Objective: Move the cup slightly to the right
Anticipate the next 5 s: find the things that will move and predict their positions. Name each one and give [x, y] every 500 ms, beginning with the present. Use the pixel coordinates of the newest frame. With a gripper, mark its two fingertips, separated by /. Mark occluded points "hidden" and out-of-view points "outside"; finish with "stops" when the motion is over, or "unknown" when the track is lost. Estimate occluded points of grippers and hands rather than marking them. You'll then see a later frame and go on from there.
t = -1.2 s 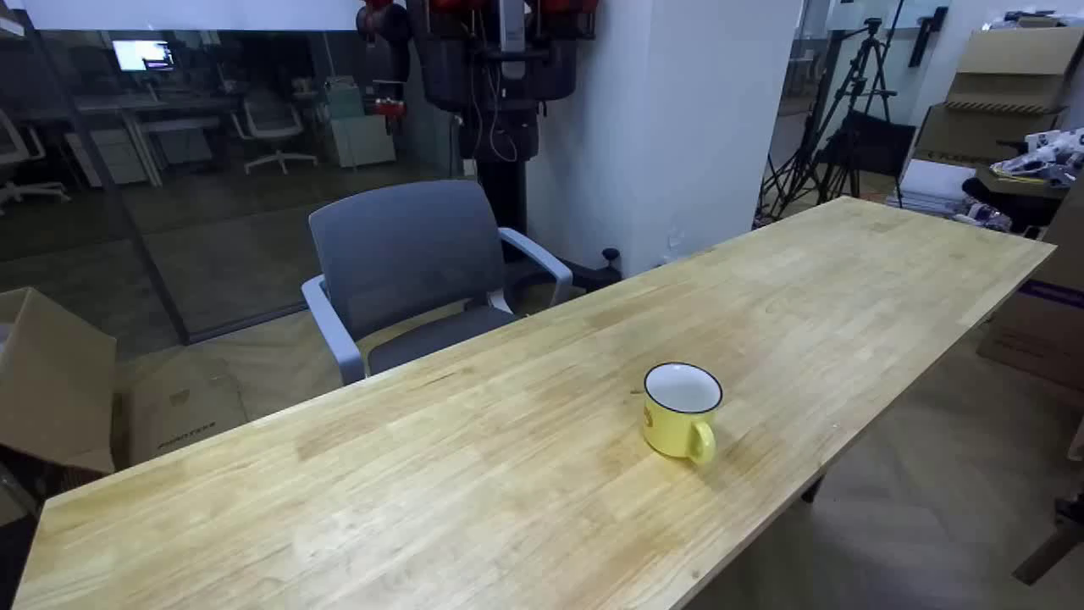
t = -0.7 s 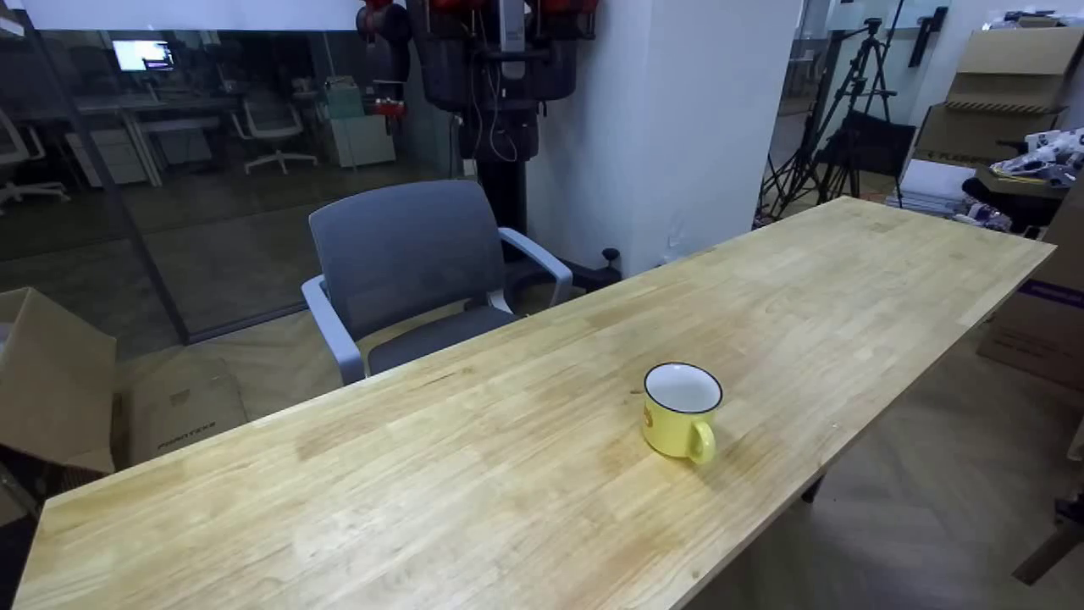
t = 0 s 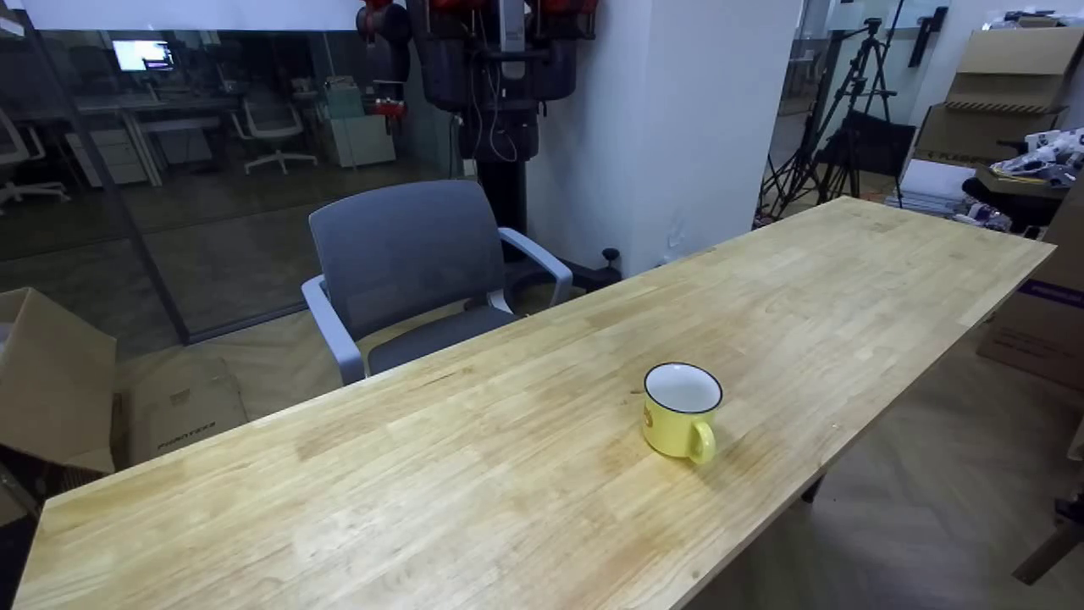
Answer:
gripper: outside outside [788, 71]/[757, 86] [767, 93]/[734, 112] [727, 202]/[699, 223] [711, 249]/[687, 272] [718, 253]/[697, 285] [727, 293]/[709, 334] [727, 307]/[711, 348] [716, 333]/[709, 375] [712, 346]/[711, 388]

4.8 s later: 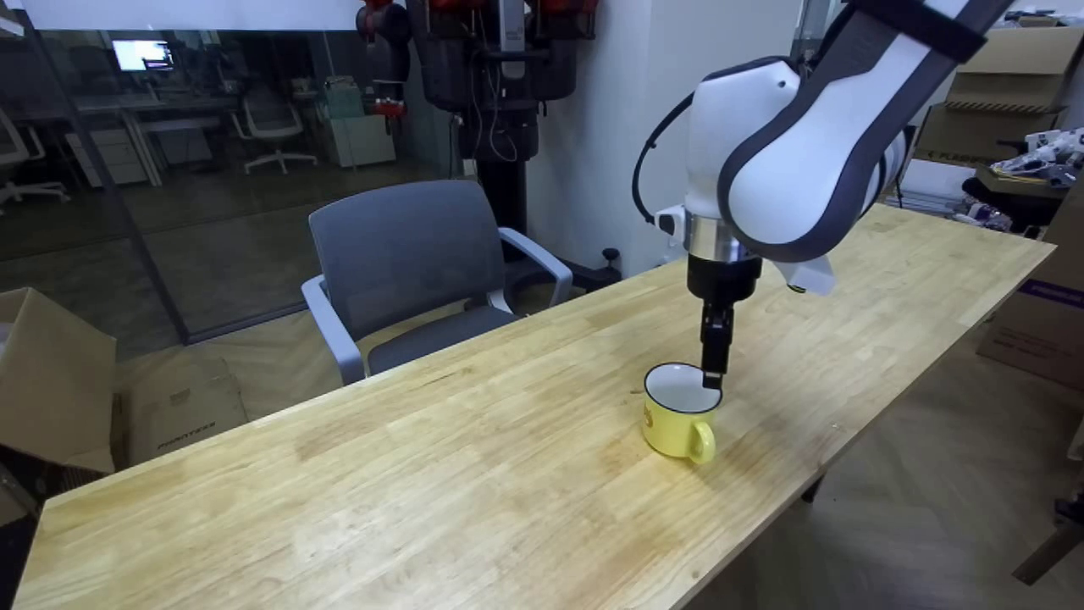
yellow mug: [681, 412] [693, 417] [703, 417] [691, 404] [683, 399] [677, 393] [687, 362] [699, 334] stops
gripper: [714, 344]/[711, 385] [704, 349]/[706, 390] [687, 347]/[690, 387] [677, 360]/[678, 380] [671, 372]/[672, 377] [672, 372]/[672, 377] [690, 338]/[688, 341] [728, 314]/[724, 316] [740, 329]/[734, 329] [729, 321]/[715, 318] [737, 306]/[697, 296]

